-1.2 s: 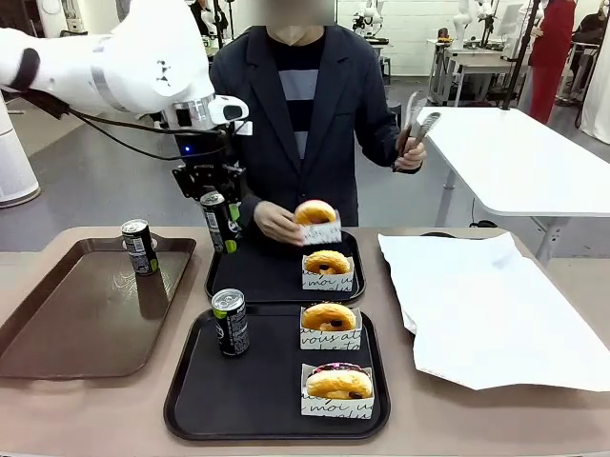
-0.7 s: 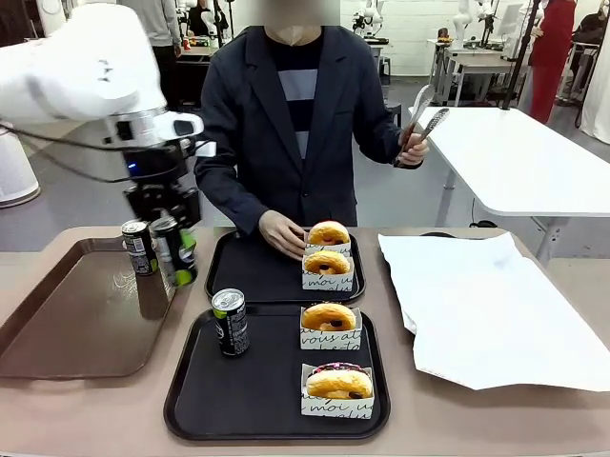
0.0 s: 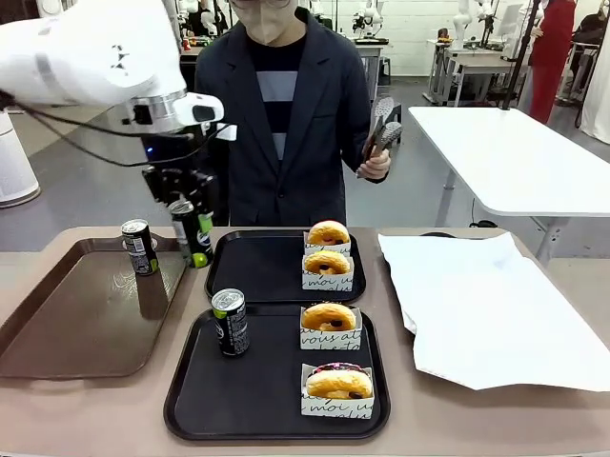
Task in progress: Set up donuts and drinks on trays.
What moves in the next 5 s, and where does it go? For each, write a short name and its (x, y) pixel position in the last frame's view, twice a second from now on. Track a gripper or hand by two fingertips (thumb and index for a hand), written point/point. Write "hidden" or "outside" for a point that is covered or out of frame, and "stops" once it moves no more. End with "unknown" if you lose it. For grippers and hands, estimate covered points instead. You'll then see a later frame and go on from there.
black and green drink can: (191, 234) (213, 227) (234, 219) (238, 225) (241, 232) (244, 238) stops
metal serving tongs: (380, 135) (374, 137) (367, 139) (373, 141) (380, 143) (386, 145) (386, 146) (384, 147) stops
hand on the right: (370, 152)/(369, 159) (365, 154)/(363, 161) (360, 155)/(357, 164) (367, 157)/(364, 166) (373, 158)/(370, 168) (379, 160)/(376, 170) (379, 160)/(376, 170) (376, 160)/(374, 170) stops
robot's left gripper: (205, 232)/(183, 226) (232, 220)/(210, 214) (249, 218)/(228, 211) (250, 219)/(229, 212) (256, 235)/(236, 230) (260, 235)/(233, 227) (264, 227)/(231, 219) (267, 208)/(232, 199) (245, 226)/(210, 212) (226, 233)/(190, 222) (230, 233)/(194, 221)

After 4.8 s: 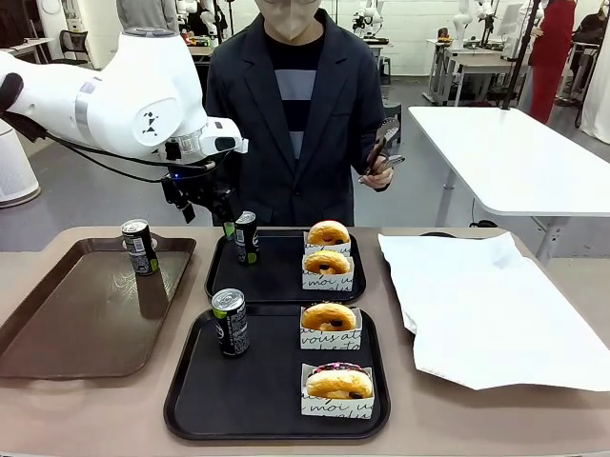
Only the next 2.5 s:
robot's left gripper: (229, 233)/(193, 221) (228, 228)/(192, 218) (157, 183)/(123, 198) (88, 171)/(73, 206) (75, 205)/(62, 242) (76, 205)/(62, 242)

